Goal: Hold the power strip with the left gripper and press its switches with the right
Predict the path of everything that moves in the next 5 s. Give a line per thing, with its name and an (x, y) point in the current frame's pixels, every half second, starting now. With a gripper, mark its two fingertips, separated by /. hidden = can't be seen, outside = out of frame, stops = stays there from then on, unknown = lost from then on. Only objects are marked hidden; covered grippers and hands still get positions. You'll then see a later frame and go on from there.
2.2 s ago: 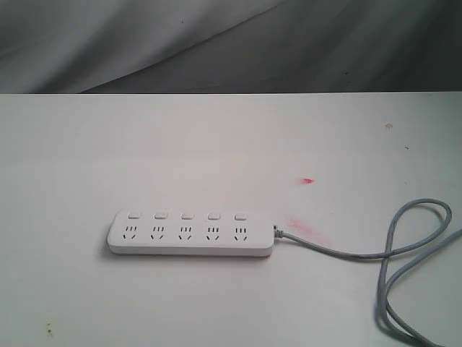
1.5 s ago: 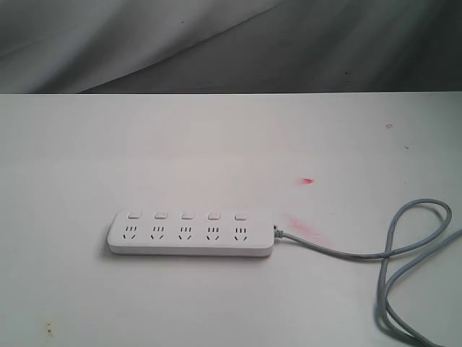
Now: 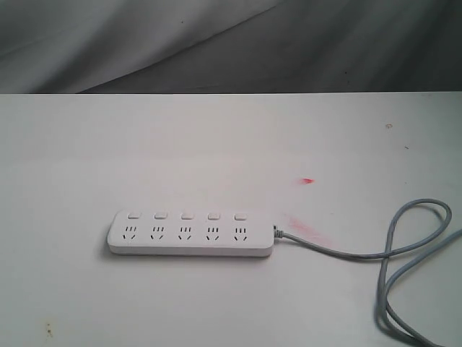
robot's left gripper: outside (64, 166)/(64, 166) (89, 195)/(89, 195) (83, 173)/(93, 200) (87, 157)/(91, 206) (104, 184)/(101, 231) (108, 198)/(105, 244) (119, 199)/(114, 246) (116, 201)/(112, 246) (116, 205)/(112, 249) (114, 210)/(110, 247)

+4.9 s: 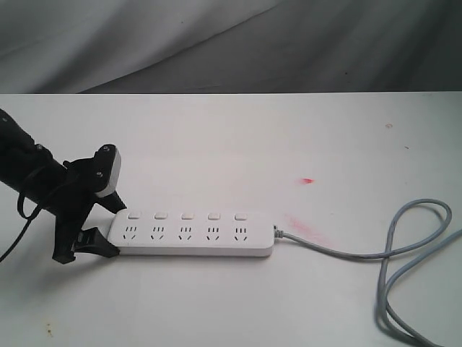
robot's right gripper: outside outside outside outside outside (267, 168)/(267, 168) (201, 162)/(201, 162) (171, 170)/(173, 166) (146, 183)/(157, 167) (128, 198)/(140, 179) (129, 200)/(141, 183)

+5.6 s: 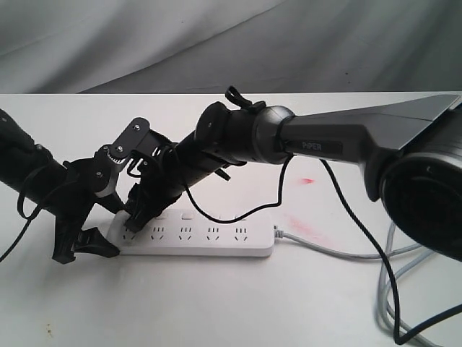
robot's right gripper: (129, 210)/(140, 192) (128, 210)/(140, 192) (128, 214)/(139, 196) (133, 213)/(144, 196) (138, 212)/(149, 195) (136, 217)/(147, 200) (134, 218)/(145, 202) (127, 222)/(139, 205) (139, 212)/(150, 196) (151, 203)/(161, 187) (157, 206)/(165, 189)

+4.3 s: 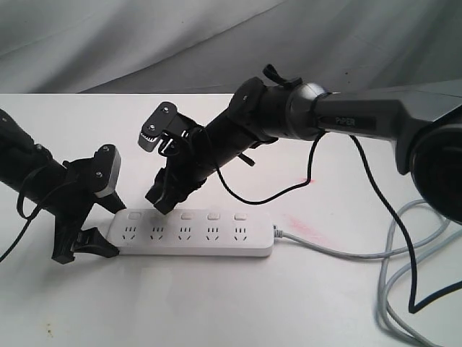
robot's right gripper: (150, 200)/(160, 184) (156, 206)/(164, 189) (158, 208)/(166, 192) (160, 211)/(168, 194) (158, 217)/(165, 200) (161, 221)/(169, 205) (165, 220)/(173, 203) (173, 197)/(181, 180) (189, 211)/(196, 193) (190, 209)/(196, 191) (187, 201)/(195, 184)

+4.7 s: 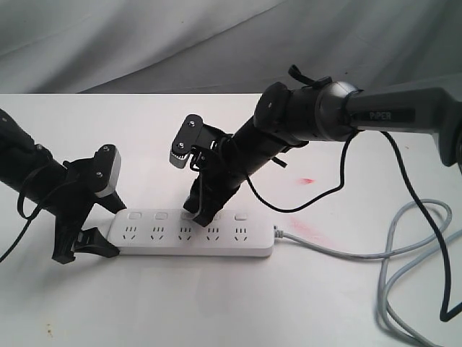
robot's right gripper: (190, 209)/(196, 191) (185, 202)/(192, 184) (185, 212)/(192, 194) (183, 216)/(190, 199) (191, 214)/(199, 198) (190, 217)/(197, 201) (201, 201)/(208, 184) (213, 208)/(219, 191) (216, 211)/(222, 194) (213, 212)/(219, 195) (209, 216)/(216, 199)

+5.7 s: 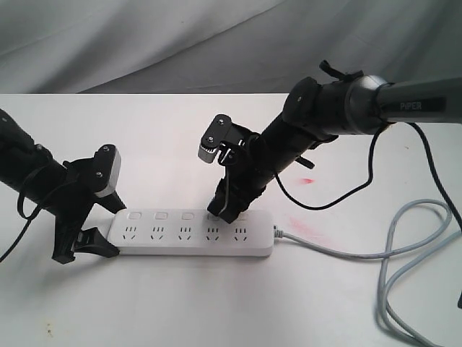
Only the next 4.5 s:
robot's right gripper: (217, 215)/(224, 199) (216, 216)/(223, 200) (214, 217)/(221, 201) (225, 191)/(231, 174) (241, 207)/(248, 190) (236, 214)/(243, 197) (237, 215)/(244, 198) (240, 214)/(247, 198) (238, 218)/(246, 203) (238, 166)/(247, 148)

